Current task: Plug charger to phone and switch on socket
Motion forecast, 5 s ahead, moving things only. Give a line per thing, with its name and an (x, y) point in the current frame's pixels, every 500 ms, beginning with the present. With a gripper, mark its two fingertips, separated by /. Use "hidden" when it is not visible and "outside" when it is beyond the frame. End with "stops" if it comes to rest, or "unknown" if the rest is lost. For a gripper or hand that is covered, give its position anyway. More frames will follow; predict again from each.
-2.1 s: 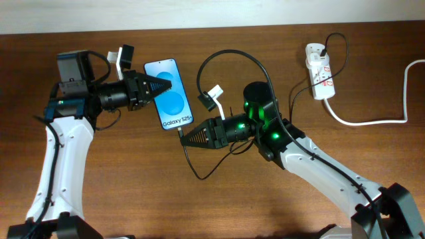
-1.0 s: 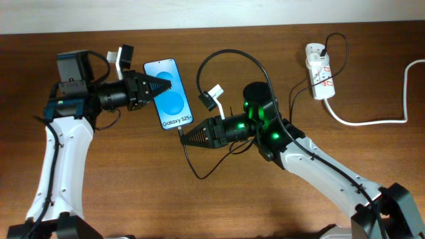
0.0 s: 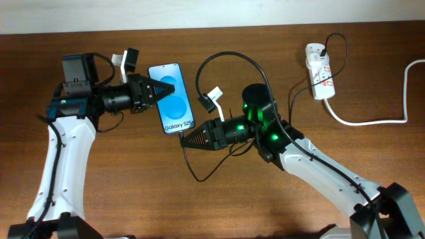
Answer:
robot's left gripper: (174, 89)/(174, 89) (174, 90)/(174, 90) (174, 91)/(174, 91) (174, 92)/(174, 92) (175, 92)/(175, 92) (175, 93)/(175, 92) (174, 92)/(175, 92) (176, 93)/(176, 93) (176, 94)/(176, 94) (176, 94)/(177, 94) (185, 94)/(185, 93)
robot's right gripper: (182, 143)/(182, 143) (182, 143)/(182, 143) (182, 141)/(182, 141) (182, 140)/(182, 140) (182, 140)/(182, 140) (182, 140)/(182, 140) (181, 139)/(181, 139) (182, 141)/(182, 141) (182, 141)/(183, 141) (182, 141)/(184, 142) (182, 132)/(186, 133)

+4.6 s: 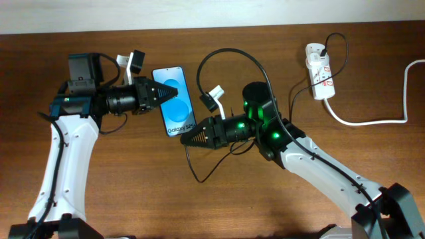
blue-screen Galaxy phone: (175, 102) (177, 102) (179, 102) (183, 104) (189, 105) (191, 106) (192, 107) stops
black charger cable: (267, 125) (268, 125) (269, 125) (274, 129) (276, 129) stops
robot's left gripper: (177, 93)/(177, 93) (184, 94)/(185, 93) (179, 93)/(180, 92) (183, 94)/(183, 94) (188, 97)/(189, 96) (191, 97)/(192, 97) (193, 102)/(194, 102) (193, 102)/(194, 102) (194, 102)/(194, 101) (201, 96)/(201, 96) (195, 98)/(195, 98)
robot's right gripper: (182, 140)/(185, 141) (182, 132)/(186, 133) (198, 122)/(203, 126) (221, 106)/(233, 114) (232, 133)/(242, 138) (234, 137)/(244, 142) (243, 133)/(250, 135) (252, 119)/(252, 119) (253, 128)/(253, 128) (257, 133)/(257, 133) (258, 132)/(258, 132)

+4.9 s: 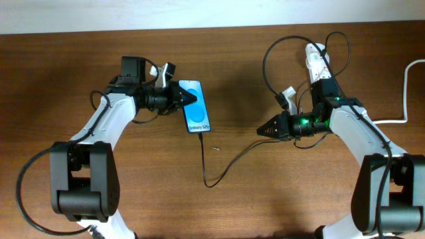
blue-screen Galaxy phone: (195, 106) (197, 112) (199, 118) (199, 120) (198, 122) stops
robot's left gripper: (196, 99)/(196, 99) (195, 107)/(195, 107) (198, 110)/(199, 110) (198, 118)/(201, 116) (197, 118)/(204, 113) (195, 121)/(207, 114) (188, 122)/(204, 114) (183, 122)/(200, 110) (180, 121)/(201, 105) (141, 117)/(171, 106) (98, 141)/(138, 129)
robot's right gripper: (258, 132)/(258, 132) (258, 133)/(258, 133) (258, 133)/(258, 133) (258, 134)/(258, 134) (259, 135)/(260, 135) (259, 135)/(260, 135) (259, 135)/(260, 135) (259, 135)/(260, 135) (261, 137)/(262, 137) (270, 131)/(270, 131) (293, 115)/(293, 115)

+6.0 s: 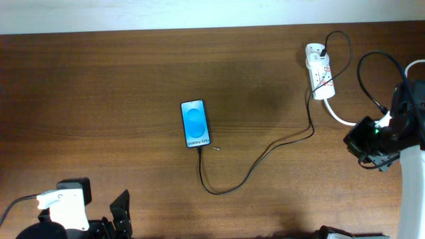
robot's left gripper: (82, 195)/(127, 193) (69, 218)/(115, 216) (76, 218)/(120, 214) (74, 219)/(119, 215) (73, 219)/(118, 214) (72, 219)/(117, 214) stops
robot's right gripper: (349, 148)/(349, 148) (350, 154)/(350, 154) (350, 129)/(350, 129) (364, 91)/(364, 92) (371, 77)/(371, 77) (347, 69)/(347, 69) (338, 69)/(338, 69) (332, 64)/(332, 64) (325, 67)/(325, 67) stops

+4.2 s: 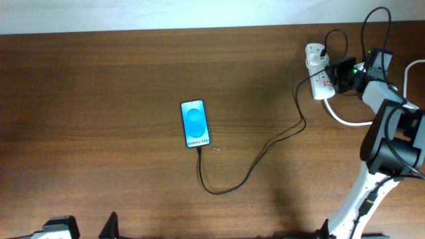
robot's right gripper: (326, 67)/(326, 67) (328, 66)/(328, 66) (327, 67)/(327, 67) (327, 69)/(327, 69) (327, 66)/(327, 66) (326, 67)/(326, 67) (325, 68)/(325, 68) (325, 68)/(325, 68) (324, 69)/(325, 69) (306, 74)/(306, 75) (305, 82)/(305, 82)

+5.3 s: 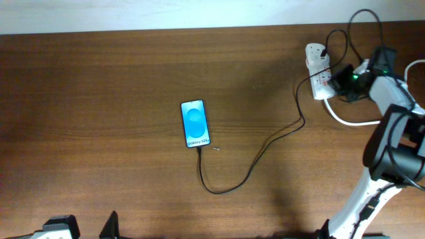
robot's right gripper: (330, 82)/(330, 83) (331, 75)/(331, 75) (329, 70)/(329, 70) (323, 68)/(323, 68) (322, 68)/(323, 68) (325, 66)/(325, 66) stops

